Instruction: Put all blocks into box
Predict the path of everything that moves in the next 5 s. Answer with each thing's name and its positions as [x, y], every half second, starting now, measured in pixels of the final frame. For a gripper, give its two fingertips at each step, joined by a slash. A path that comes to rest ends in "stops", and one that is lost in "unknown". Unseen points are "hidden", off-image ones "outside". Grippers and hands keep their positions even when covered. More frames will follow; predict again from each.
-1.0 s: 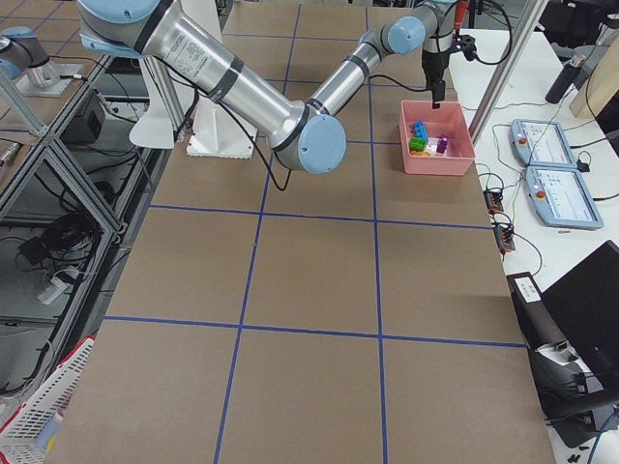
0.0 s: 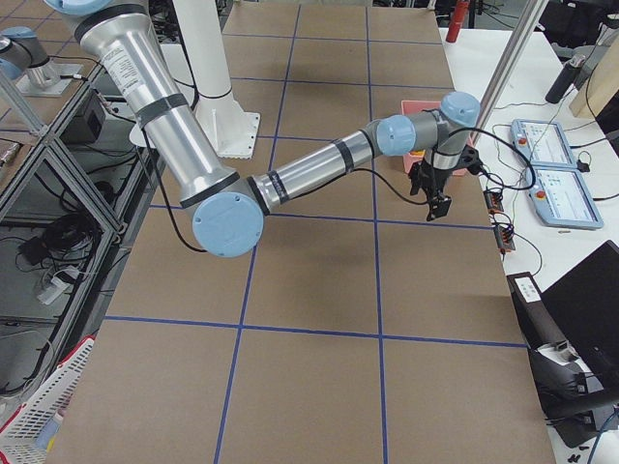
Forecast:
robot's right gripper: [408, 209]/[423, 234] [387, 249]/[400, 278] [371, 275]/[381, 306] [368, 279]/[375, 311] [361, 285]/[367, 318] [354, 292]/[358, 327] [354, 287]/[356, 321] [345, 287]/[347, 322] stops

